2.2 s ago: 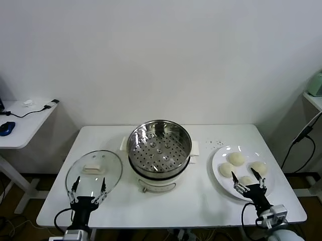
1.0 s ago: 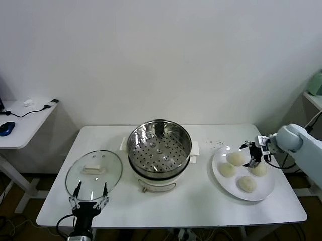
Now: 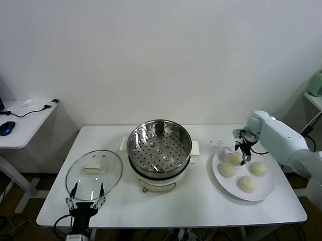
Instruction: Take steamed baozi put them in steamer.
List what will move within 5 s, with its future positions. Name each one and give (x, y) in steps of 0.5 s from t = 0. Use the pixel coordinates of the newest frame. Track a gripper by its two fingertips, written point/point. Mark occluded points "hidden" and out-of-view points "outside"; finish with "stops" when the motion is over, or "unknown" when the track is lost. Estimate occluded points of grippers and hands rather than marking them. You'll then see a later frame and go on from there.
white baozi: (236, 159) (235, 158) (231, 146) (208, 125) (172, 121) (158, 135) stops
robot's left gripper: (76, 183)/(101, 183) (76, 185)/(100, 185) (75, 187)/(99, 187) (75, 187)/(99, 186) (74, 185)/(99, 185) (73, 184)/(98, 184) (72, 186)/(97, 185) (72, 185)/(97, 184) (75, 184)/(100, 183) (75, 187)/(99, 186) (75, 190)/(99, 189)
robot's right gripper: (237, 151)/(242, 166) (236, 153)/(240, 164) (231, 138)/(236, 148) (193, 113)/(204, 120) (158, 125)/(171, 127) (154, 136)/(166, 137) (152, 135)/(169, 137) (168, 115)/(185, 122) (219, 124)/(226, 140) (232, 155)/(236, 172) (228, 162)/(232, 178)

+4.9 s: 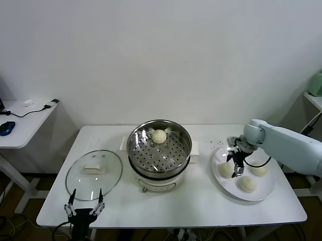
white baozi: (227, 170) (226, 170) (204, 149) (182, 129) (160, 126) (144, 144) (145, 150) stops
robot's left gripper: (75, 189)/(99, 189) (75, 191)/(100, 190) (76, 190)/(101, 190) (78, 188)/(103, 188) (76, 190)/(101, 189) (75, 189)/(100, 189) (75, 190)/(100, 190) (77, 188)/(101, 188) (79, 188)/(103, 188) (78, 191)/(103, 192) (77, 194)/(102, 195)
robot's right gripper: (229, 162)/(233, 178) (228, 165)/(231, 176) (225, 150)/(227, 160) (192, 114)/(192, 124) (152, 125)/(152, 135) (146, 143)/(147, 153) (148, 141)/(149, 157) (176, 127)/(178, 142) (224, 145)/(229, 163) (248, 170)/(254, 188) (249, 175)/(254, 193)

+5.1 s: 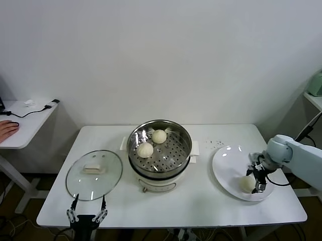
white baozi: (248, 184) (246, 183) (216, 160) (186, 137) (165, 144) (159, 161) stops
robot's right gripper: (249, 176)/(253, 193) (248, 178)/(251, 190) (232, 146)/(238, 156) (181, 120)/(194, 125) (154, 146)/(167, 146) (153, 162)/(167, 162) (150, 155)/(170, 155) (178, 121)/(194, 132) (235, 132)/(242, 148) (259, 155)/(263, 171) (261, 161)/(264, 177)

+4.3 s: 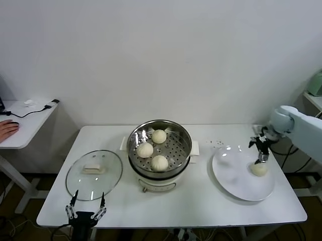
white baozi: (259, 169) (258, 167) (258, 166) (250, 159) (214, 129) (182, 124) (172, 140) (173, 147) stops
robot's left gripper: (77, 191)/(102, 193) (77, 194)/(101, 195) (79, 194)/(103, 196) (81, 195)/(105, 197) (85, 193)/(109, 196) (85, 193)/(109, 196) (84, 194)/(108, 197) (84, 194)/(108, 197) (85, 193)/(108, 196) (80, 194)/(104, 197) (78, 191)/(103, 194)
robot's right gripper: (253, 149)/(258, 165) (262, 159)/(265, 175) (258, 162)/(261, 175) (254, 155)/(256, 165) (218, 119)/(219, 129) (178, 121)/(179, 131) (175, 138)/(176, 148) (175, 143)/(177, 154) (176, 136)/(178, 151) (179, 121)/(180, 138) (184, 115)/(176, 131)

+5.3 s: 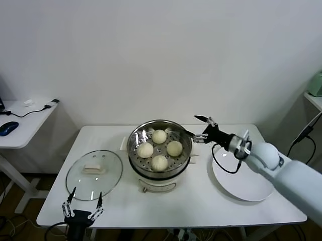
glass lid with white handle: (94, 175) (94, 175) (94, 175) (94, 175) (95, 173) (95, 171) (88, 171) (76, 166) (94, 156) (119, 143) (145, 142)
robot's left gripper: (75, 188)/(100, 192) (81, 174)/(96, 186) (90, 165)/(94, 178) (90, 159)/(91, 170) (92, 153)/(93, 164) (93, 156)/(94, 161) (89, 156)/(90, 158) (75, 151)/(75, 152) (77, 138)/(77, 139) (111, 124)/(111, 126) (145, 120)/(145, 122)
robot's right gripper: (196, 117)/(184, 130) (229, 132)/(213, 139) (244, 151)/(227, 155) (249, 154)/(231, 158) (252, 158)/(235, 161) (251, 160)/(233, 164) (251, 160)/(234, 165) (251, 159)/(233, 163) (249, 156)/(232, 161) (251, 154)/(234, 158) (257, 154)/(239, 158)

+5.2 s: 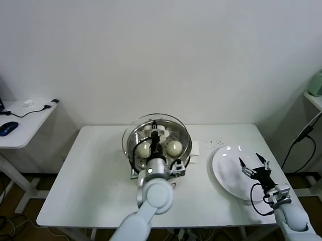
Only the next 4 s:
robot's left gripper: (151, 121)/(151, 122) (158, 125)/(158, 126) (157, 128)/(158, 129) (158, 127)/(158, 128) (157, 128)/(157, 132) (151, 125)/(153, 139) (125, 130)/(134, 145) (77, 153)/(98, 161) (67, 167)/(90, 167)

